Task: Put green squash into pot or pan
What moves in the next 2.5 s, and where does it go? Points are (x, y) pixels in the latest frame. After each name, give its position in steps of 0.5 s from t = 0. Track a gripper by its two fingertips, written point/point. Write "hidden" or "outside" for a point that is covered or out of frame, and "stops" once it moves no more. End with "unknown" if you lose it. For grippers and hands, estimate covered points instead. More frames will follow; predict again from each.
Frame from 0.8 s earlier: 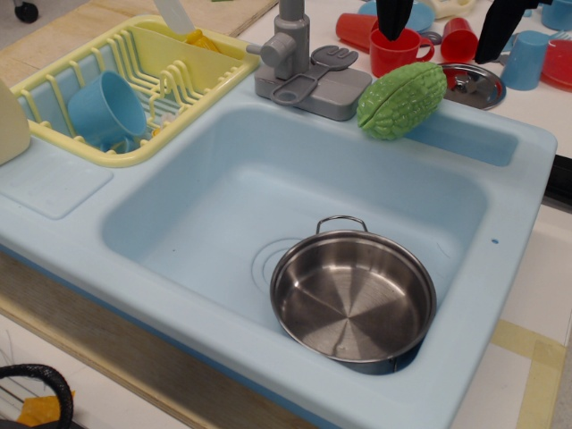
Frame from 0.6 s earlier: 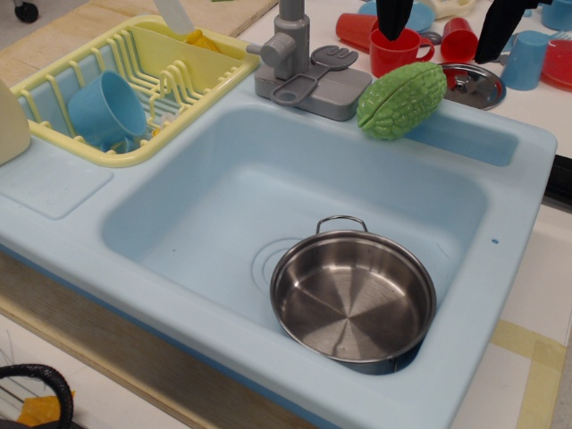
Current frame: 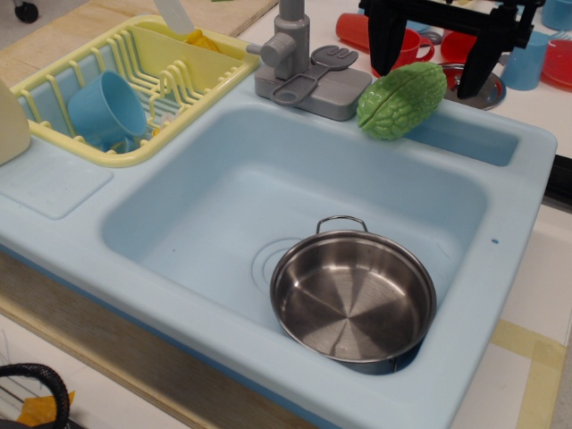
green bumpy squash: (402, 100) (405, 101) (411, 103) (412, 114) (374, 172) (338, 240)
black robot gripper: (382, 75)/(465, 97) (377, 81)/(457, 100) (377, 99)/(451, 115) (375, 117)/(448, 132) (333, 175)/(415, 188) (297, 242)/(381, 248)

